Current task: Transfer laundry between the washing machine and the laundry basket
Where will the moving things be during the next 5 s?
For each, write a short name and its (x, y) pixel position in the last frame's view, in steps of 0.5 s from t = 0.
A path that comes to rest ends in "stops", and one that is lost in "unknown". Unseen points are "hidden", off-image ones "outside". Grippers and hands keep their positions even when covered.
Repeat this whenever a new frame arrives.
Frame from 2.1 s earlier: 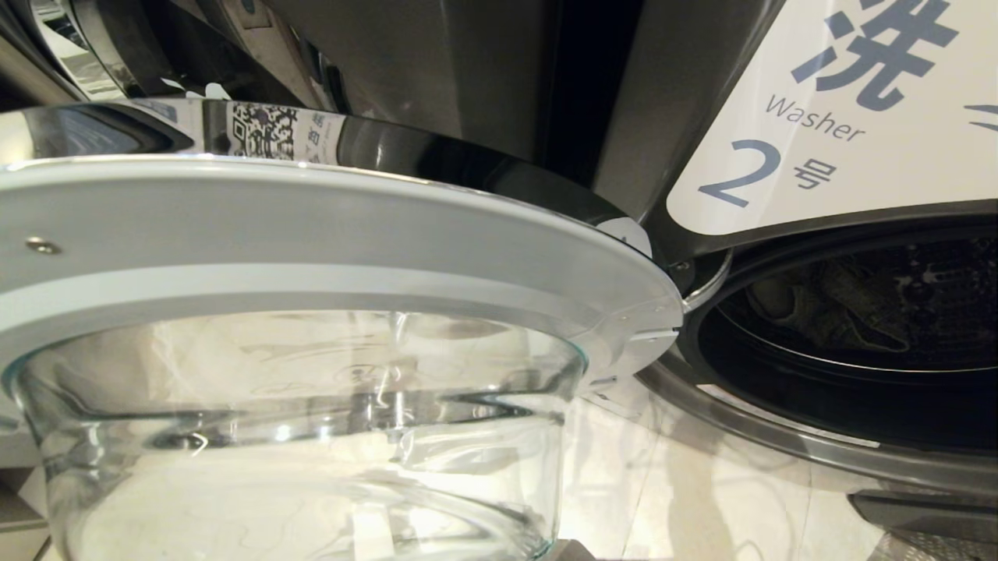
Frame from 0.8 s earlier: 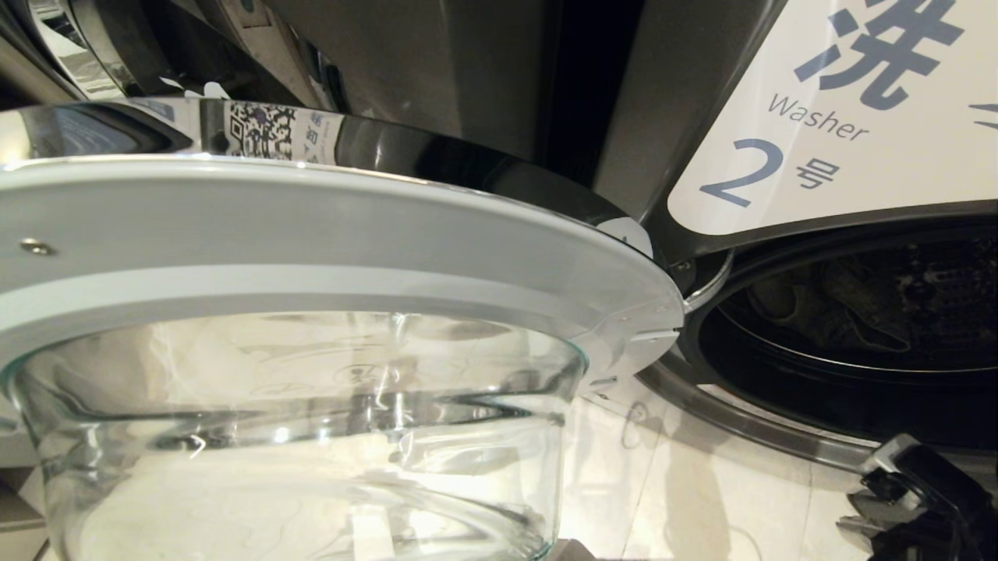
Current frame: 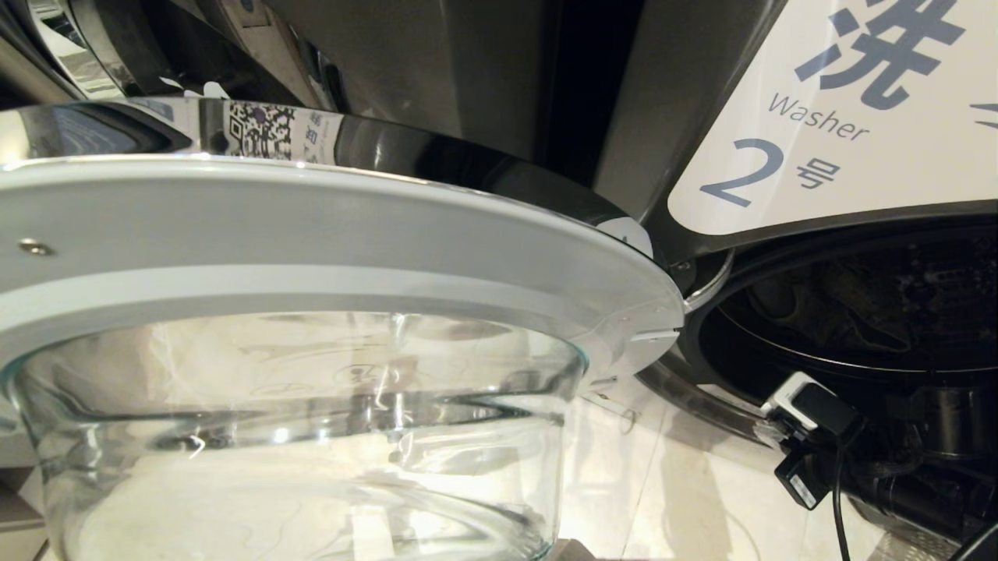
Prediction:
gray-green denim garment: (830, 307) (830, 307) (830, 307) (830, 307) (830, 307) (828, 301) (825, 290) (820, 273) (815, 257) stops
round glass washer door with gray rim: (309, 343) (309, 343) (309, 343) (309, 343) (309, 343) (309, 328) (310, 304) (312, 275) (314, 245) stops
robot's right gripper: (783, 436) (800, 426) (887, 471) (927, 482) (942, 488) (954, 486) (957, 488) (938, 461) (849, 382) (817, 309) (829, 278)

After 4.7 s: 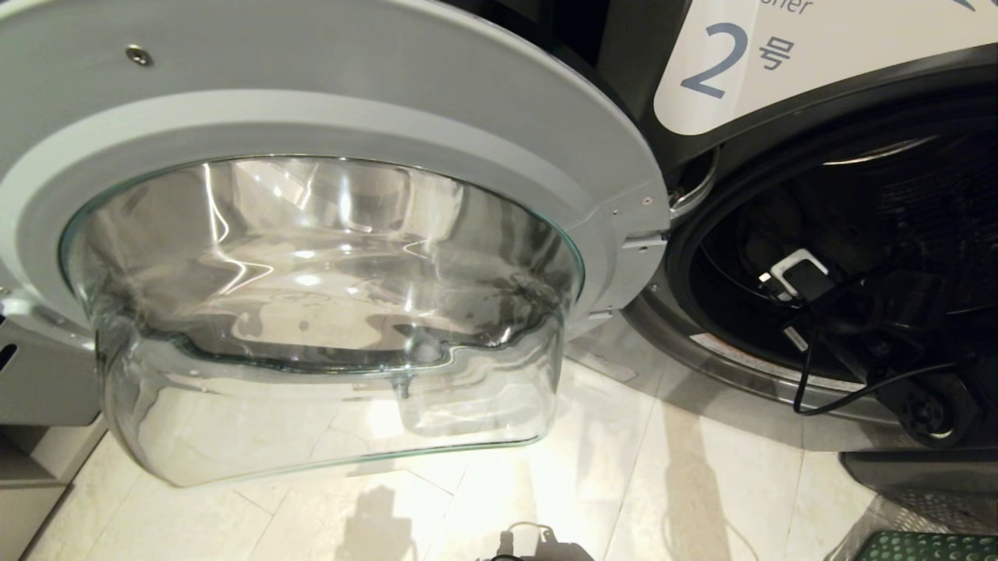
gray-green denim garment: (814, 252) (814, 252) (814, 252) (814, 252) (814, 252) (814, 252) (814, 252) (814, 252) (811, 254) (815, 263) (827, 275)
robot's right gripper: (820, 294) (834, 272) (836, 249) (838, 257) (850, 245) (839, 254) (835, 266) (839, 259) (854, 261) (871, 250) (899, 262)

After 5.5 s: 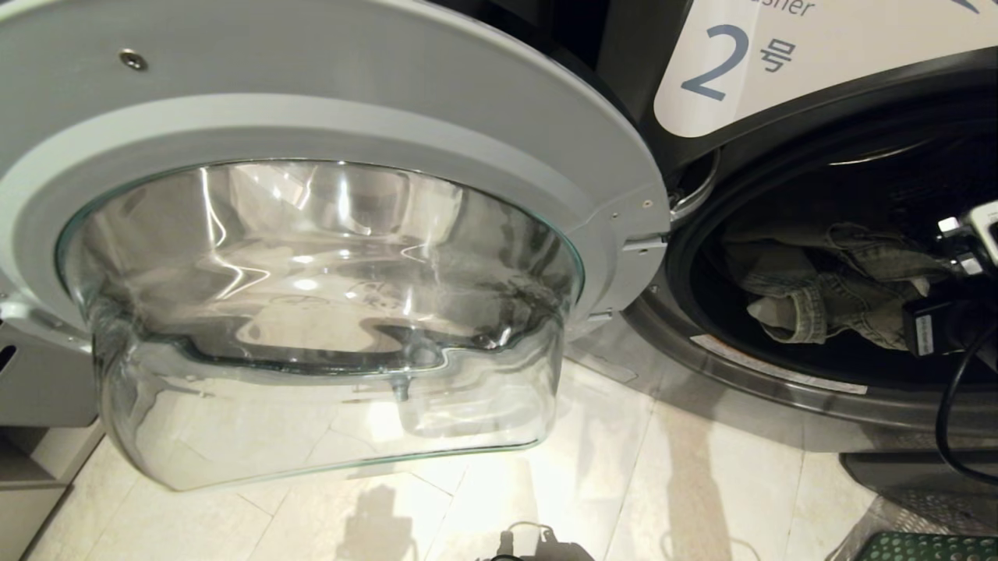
gray-green denim garment: (839, 287) (883, 325) (920, 330) (916, 393) (912, 455) (917, 460) (923, 460) (923, 460) (920, 466) (917, 472) (905, 471)
round glass washer door with gray rim: (315, 237) (315, 237) (315, 237) (315, 237) (315, 237) (315, 237) (316, 238) (324, 246) (347, 270) (370, 293) (250, 338)
robot's right gripper: (960, 274) outside outside stops

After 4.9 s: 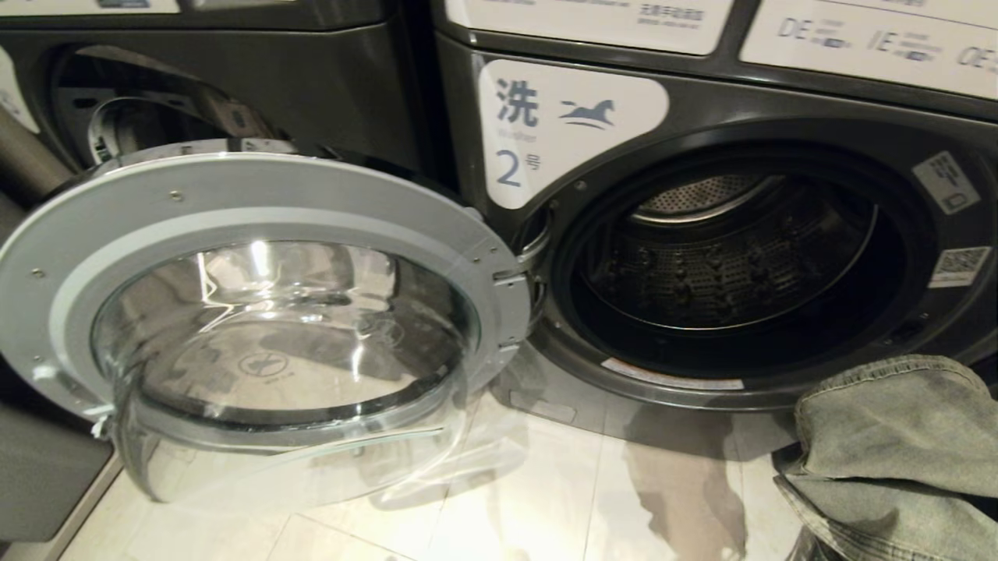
gray-green denim garment: (904, 471) (910, 476) (919, 491) (901, 505) (893, 505) (861, 479) (786, 428) (702, 460) stops
round glass washer door with gray rim: (265, 326) (151, 414) (79, 473) (59, 491) stops
robot's right gripper: outside outside outside outside outside outside (897, 384) (866, 389) (920, 383) outside outside

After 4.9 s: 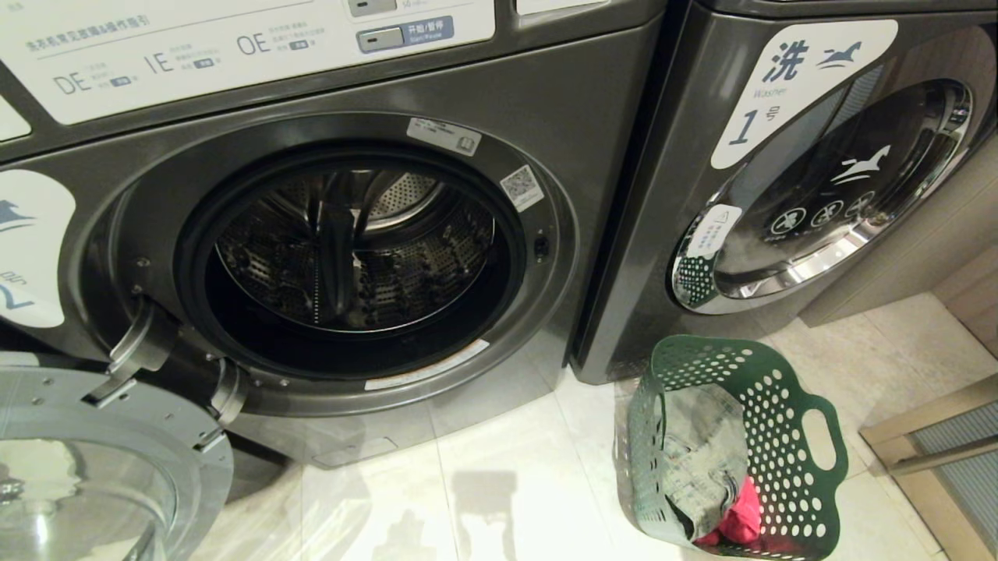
gray-green denim garment: (703, 461) (703, 461) (703, 461) (703, 461) (702, 463) (700, 466) (696, 479) (692, 497) (710, 520) hidden hidden
round glass washer door with gray rim: (59, 491) (59, 491) (59, 491) (59, 491) (61, 490) (64, 489) (73, 485) (84, 478) (112, 466) (184, 442) (236, 425)

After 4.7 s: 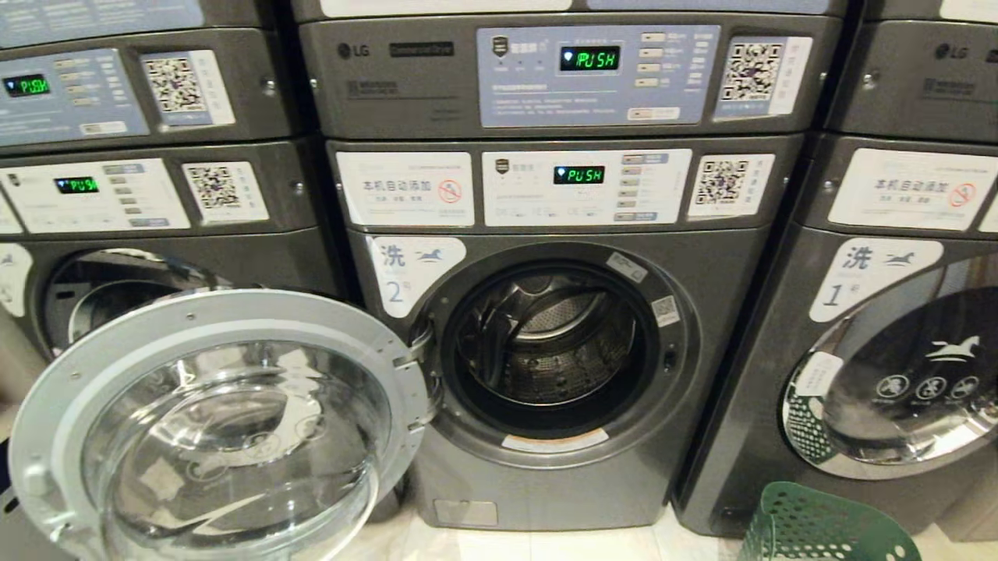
round glass washer door with gray rim: (223, 430) (243, 423) (253, 417) (264, 406) (279, 392) (289, 383) (289, 383) (289, 383) (289, 383) (286, 384) (282, 393)
robot's left gripper: outside outside outside outside outside outside outside (39, 166) (121, 211) (164, 264) (173, 286)

